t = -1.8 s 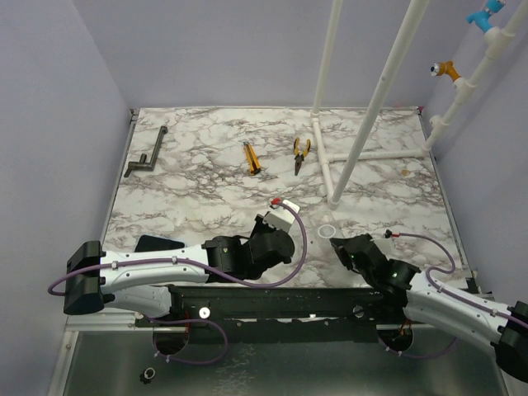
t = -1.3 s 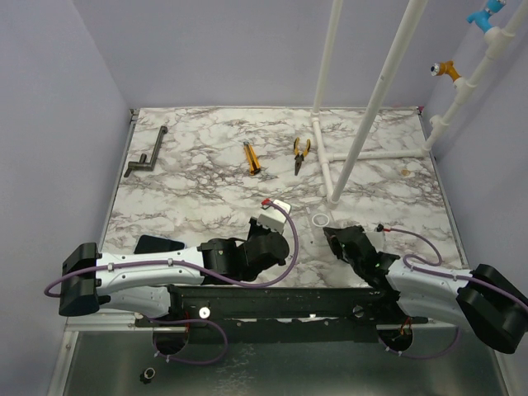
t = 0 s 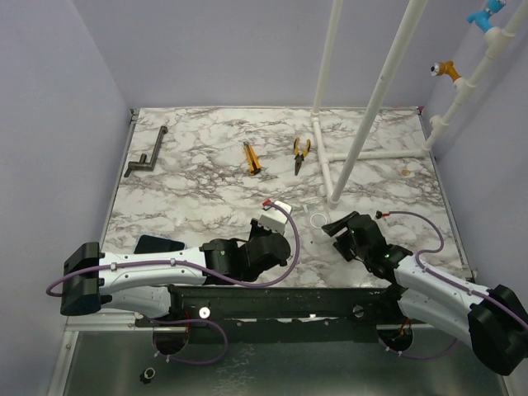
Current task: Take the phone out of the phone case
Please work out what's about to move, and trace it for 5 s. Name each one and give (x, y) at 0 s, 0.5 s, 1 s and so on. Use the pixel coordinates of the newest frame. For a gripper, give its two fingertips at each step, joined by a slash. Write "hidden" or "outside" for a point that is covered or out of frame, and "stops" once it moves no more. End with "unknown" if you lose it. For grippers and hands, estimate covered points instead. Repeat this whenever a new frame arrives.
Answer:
black phone: hidden hidden (274, 210) (277, 205) (276, 196) (278, 197) (280, 199) (281, 199) (289, 199) (300, 197) (309, 199)
robot's left gripper: (274, 230)/(275, 230) (275, 227)/(276, 227) (268, 211)/(268, 212) (275, 209)/(276, 210) (274, 206)/(274, 207) (276, 207)/(277, 208) (278, 209)/(278, 209) (278, 209)/(279, 210) (278, 209)/(279, 210) (266, 198)/(282, 213) (241, 170)/(273, 187)
robot's right gripper: (325, 227)/(335, 242) (312, 222)/(327, 233) (298, 210)/(308, 220) (295, 202)/(303, 211) (294, 195)/(301, 204) (290, 191)/(298, 198) (285, 192)/(289, 196) (285, 194)/(287, 197) (285, 195)/(285, 196) (295, 195)/(295, 195) (320, 194)/(321, 195)

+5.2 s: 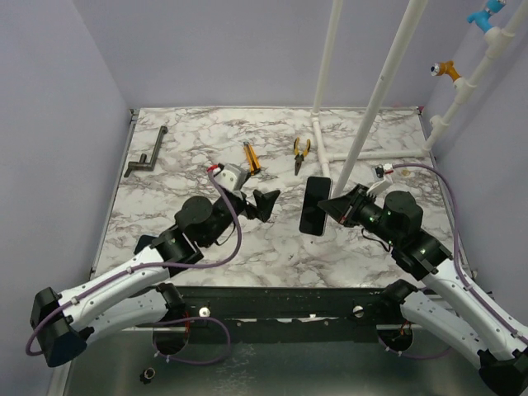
black phone: (315, 206) (306, 209) (297, 210) (295, 210) (294, 210) (283, 204) (247, 185) (217, 170) (222, 165) (229, 166) (229, 168)
robot's left gripper: (252, 174)/(279, 190) (284, 183)/(289, 189) (288, 187)/(289, 191) (291, 192)/(292, 193) (293, 193)/(293, 193) (286, 192)/(286, 193) (231, 164)/(232, 163) (213, 154)/(214, 153) (222, 149)/(222, 149) (228, 158)/(228, 157) (225, 161)/(228, 159)
robot's right gripper: (320, 203)/(321, 203) (310, 205)/(311, 205) (302, 205)/(302, 205) (299, 204)/(300, 204) (299, 205)/(299, 204) (302, 204)/(308, 201) (313, 208)/(324, 212) (309, 232)/(321, 234) (311, 238)/(324, 238) stops

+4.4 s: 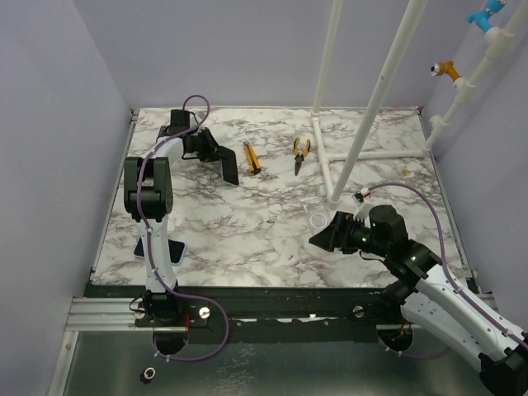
robot's left gripper: (226, 156)/(227, 156) (226, 160)/(229, 158) (219, 162)/(227, 158) (191, 168)/(205, 159) (177, 189)/(201, 173) (157, 223)/(174, 199) (153, 252)/(163, 225) (160, 252)/(169, 226) (177, 237)/(187, 219) (146, 235)/(153, 211) (133, 247)/(136, 224)
robot's right gripper: (311, 239)/(324, 240) (310, 239)/(323, 241) (311, 238)/(325, 239) (313, 236)/(328, 236) (312, 238)/(328, 239) (307, 246)/(322, 248) (297, 241)/(311, 243) (296, 240)/(308, 241) stops

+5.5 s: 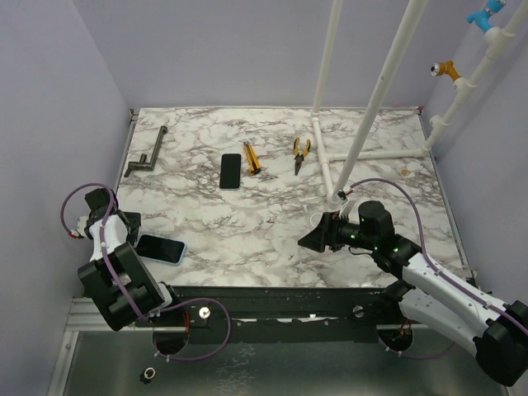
phone in light blue case: (160, 249) (160, 249) (160, 249) (160, 249) (160, 249) (161, 249) (164, 248) (174, 246) (179, 246) (184, 246) (196, 248)
robot's left gripper: (136, 247)/(139, 225) (163, 230)/(168, 217) (166, 227)/(174, 210) (129, 242)/(131, 226) (116, 241)/(116, 241) (129, 254)/(129, 254) (131, 251)/(131, 251) (164, 226)/(164, 226) (186, 215)/(187, 214) (158, 247)/(159, 244) (186, 237)/(186, 237)
robot's right gripper: (299, 241)/(310, 239) (300, 242)/(311, 240) (295, 242)/(307, 240) (279, 231)/(288, 230) (268, 227)/(275, 226) (271, 239)/(278, 238) (278, 239)/(285, 235) (281, 240)/(288, 236) (286, 241)/(294, 237) (287, 246)/(296, 243) (289, 245)/(298, 242)

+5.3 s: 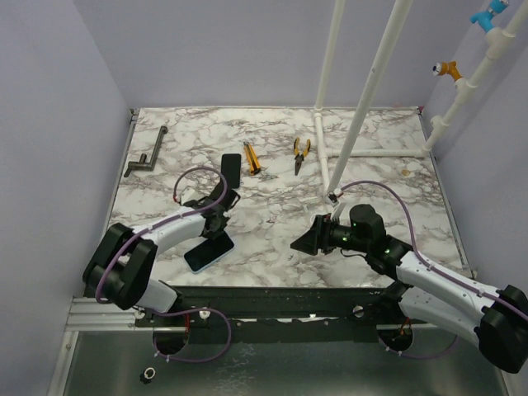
phone in light blue case: (209, 252) (209, 252) (210, 252) (211, 252) (218, 244) (242, 229) (263, 220) (264, 219) (264, 219) (264, 219) (262, 233)
robot's left gripper: (220, 228)/(220, 228) (222, 229)/(225, 226) (173, 261)/(188, 235) (186, 267)/(197, 247) (192, 258)/(203, 244) (225, 233)/(236, 224) (236, 229)/(249, 221) (220, 231)/(234, 221) (216, 241)/(227, 233) (219, 248)/(229, 240) (229, 243)/(240, 236)
robot's right gripper: (291, 245)/(300, 242) (295, 248)/(305, 246) (269, 247)/(284, 243) (266, 243)/(280, 239) (266, 244)/(280, 239) (275, 244)/(290, 240) (286, 241)/(303, 239) (278, 215)/(285, 215) (271, 197)/(275, 197) (268, 202)/(272, 201) (278, 224)/(284, 224)

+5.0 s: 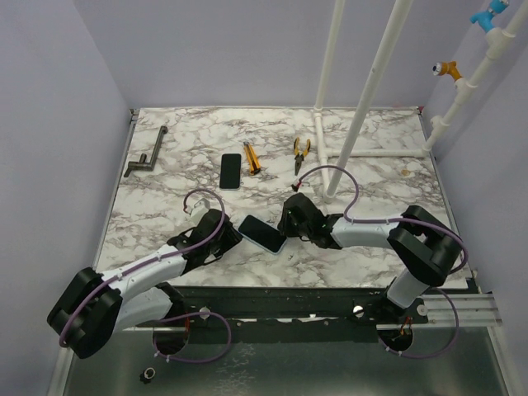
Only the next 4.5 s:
phone in light blue case: (262, 234) (261, 236) (259, 238) (263, 240) (271, 243) stops
robot's left gripper: (230, 243)/(241, 235) (235, 232)/(247, 226) (227, 225)/(240, 216) (248, 226)/(261, 219) (240, 217)/(255, 208) (222, 231)/(238, 220) (221, 233)/(238, 222) stops
robot's right gripper: (279, 226)/(284, 226) (280, 236)/(296, 236) (272, 234)/(293, 231) (271, 240)/(292, 237) (273, 241)/(293, 235) (264, 242)/(283, 231) (261, 246)/(281, 234) (259, 247)/(279, 234) stops

